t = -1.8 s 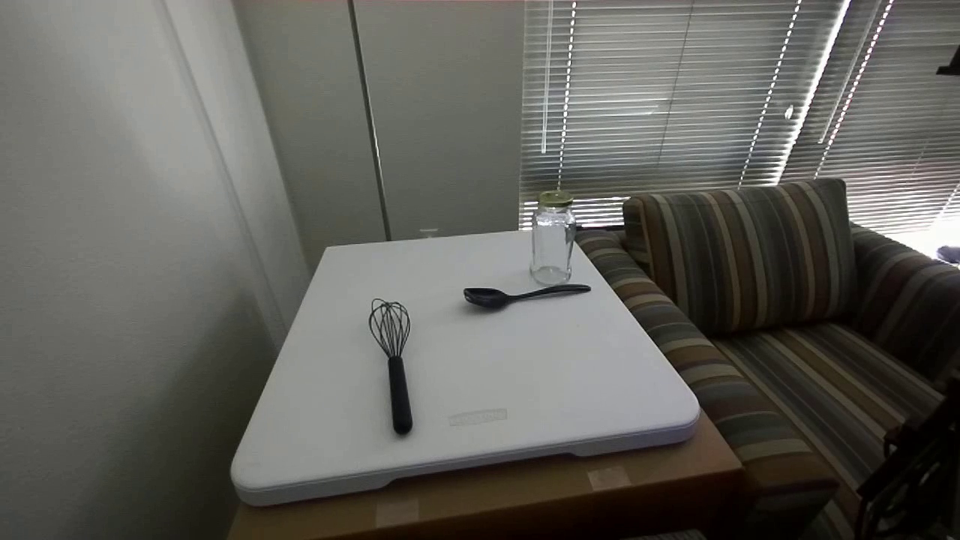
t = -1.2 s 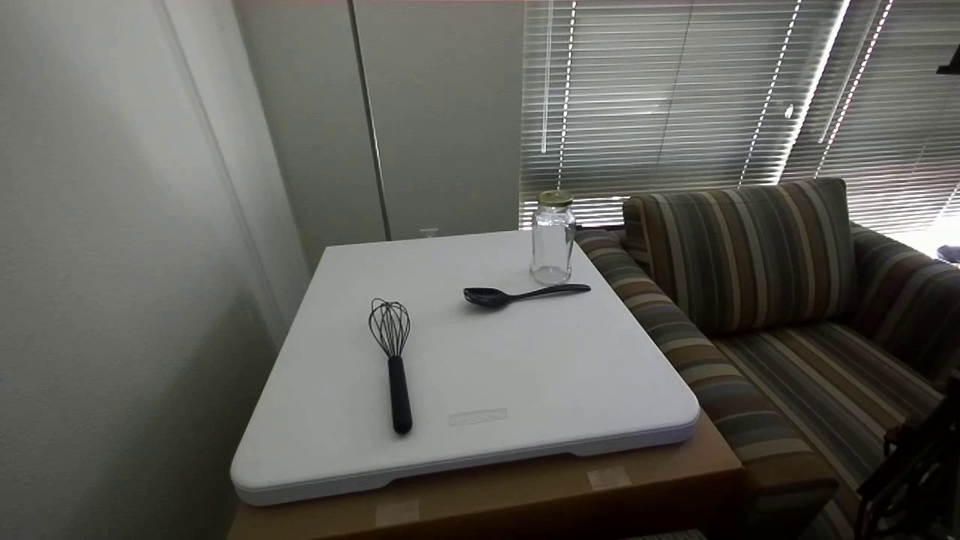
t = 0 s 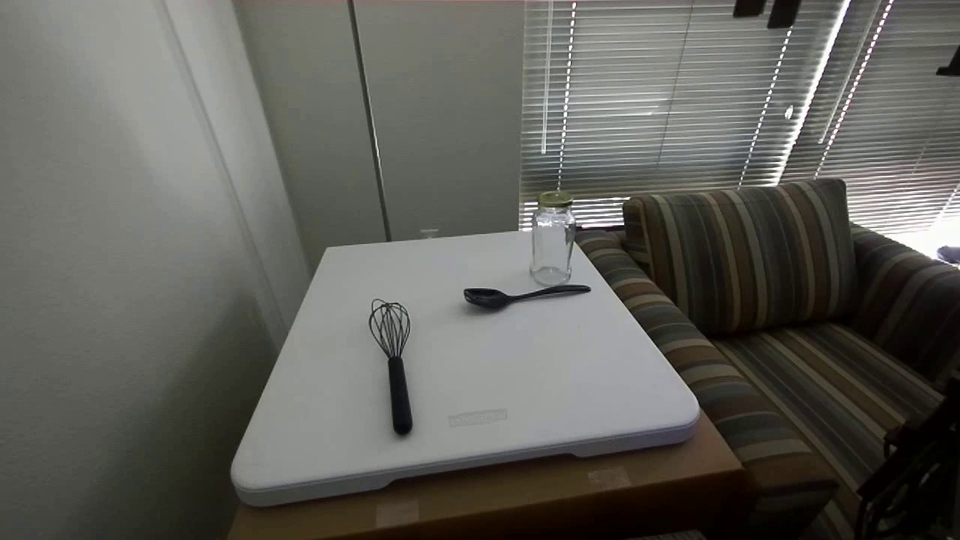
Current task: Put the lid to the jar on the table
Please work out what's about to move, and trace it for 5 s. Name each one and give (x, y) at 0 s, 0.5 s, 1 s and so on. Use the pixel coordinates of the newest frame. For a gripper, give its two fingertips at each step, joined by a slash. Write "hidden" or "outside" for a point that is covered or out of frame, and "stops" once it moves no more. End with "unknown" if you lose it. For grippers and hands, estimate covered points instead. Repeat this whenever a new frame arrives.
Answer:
gripper: (773, 25)/(745, 16) (689, 76)/(659, 72) (688, 74)/(659, 69) (654, 109)/(637, 110) (612, 134)/(596, 141) (592, 138)/(569, 150) (586, 163)/(556, 174) (585, 169)/(554, 181) (571, 176)/(541, 188) (569, 179)/(541, 193) (575, 190)/(548, 204)

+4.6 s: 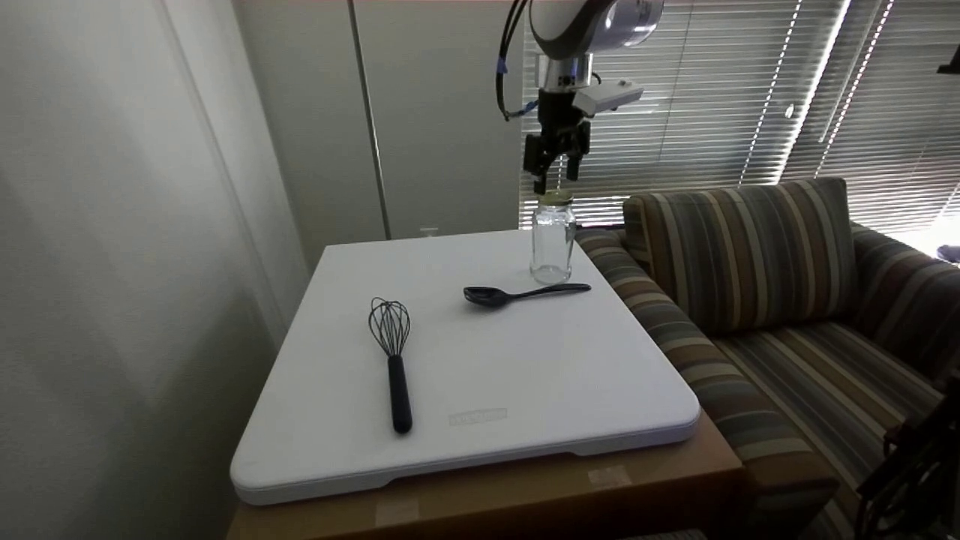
gold jar lid: (555, 198) (555, 198) (555, 198) (555, 198) (555, 198) (554, 198) (552, 194) (534, 218) (508, 252) (483, 287) (481, 310)
gripper: (570, 181)/(542, 195) (576, 192)/(548, 206) (572, 199)/(546, 213) (572, 199)/(546, 213) (572, 199)/(546, 212) (568, 200)/(548, 211) (566, 197)/(547, 208) (552, 182)/(534, 194) (508, 202)/(498, 214) (495, 274)/(489, 293) (492, 327)/(481, 353)

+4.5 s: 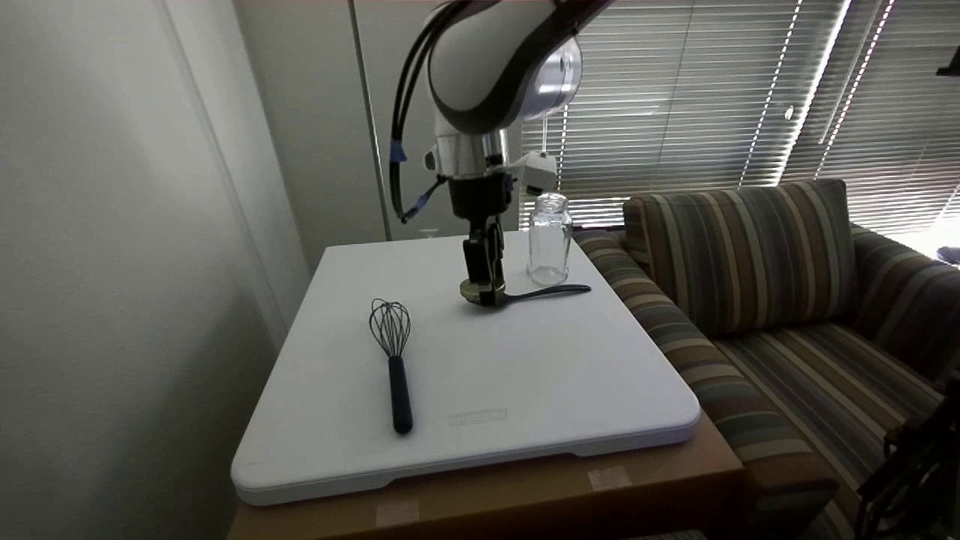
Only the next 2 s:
gold jar lid: (482, 289) (480, 311) (479, 332) (478, 353) (478, 354)
gripper: (495, 280)/(489, 300) (492, 329)/(480, 355) (494, 345)/(475, 371) (497, 342)/(473, 374) (505, 320)/(477, 352)

